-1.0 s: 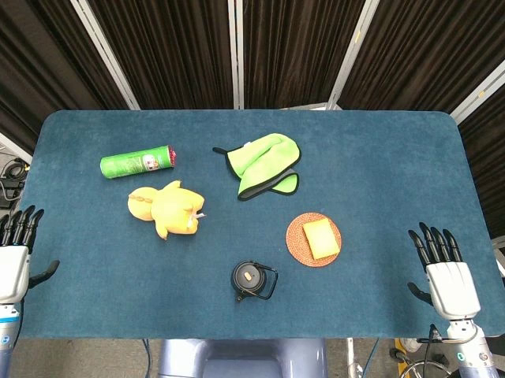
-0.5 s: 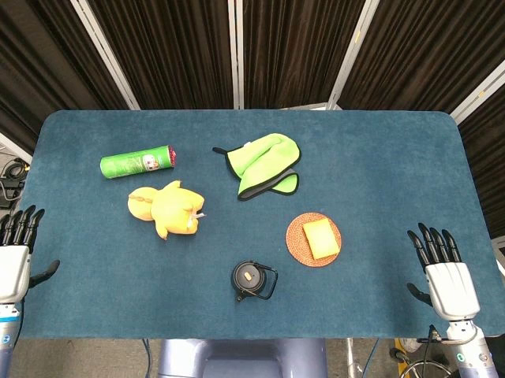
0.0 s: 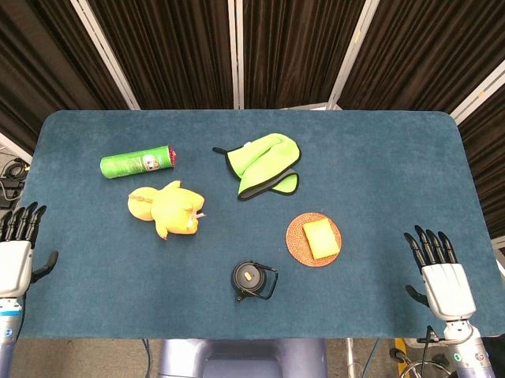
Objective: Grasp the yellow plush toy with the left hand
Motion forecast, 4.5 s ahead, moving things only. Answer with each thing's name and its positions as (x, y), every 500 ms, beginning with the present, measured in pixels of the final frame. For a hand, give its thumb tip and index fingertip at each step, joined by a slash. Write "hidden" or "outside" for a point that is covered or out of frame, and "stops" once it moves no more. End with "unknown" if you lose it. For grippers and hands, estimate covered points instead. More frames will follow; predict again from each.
yellow plush toy: (168, 209) (168, 209) (168, 209) (168, 209) (172, 209) (176, 211) (169, 210) (166, 209) (158, 204) (156, 202)
left robot hand: (56, 252)/(45, 206) (76, 226)/(83, 189) (109, 215)/(123, 182) (133, 212)/(147, 181) (152, 214)/(168, 183) (169, 219)/(187, 190) (178, 223)/(196, 194) (168, 221)/(185, 192) (152, 217)/(168, 187) (141, 213)/(155, 181)
right robot hand: (406, 287)/(405, 234) (408, 285)/(407, 233) (409, 284)/(411, 231) (411, 283)/(414, 229) (411, 284)/(413, 230) (408, 286)/(409, 232) (407, 286)/(407, 233) (405, 287)/(405, 234) (404, 288)/(401, 235) (403, 288)/(401, 235)

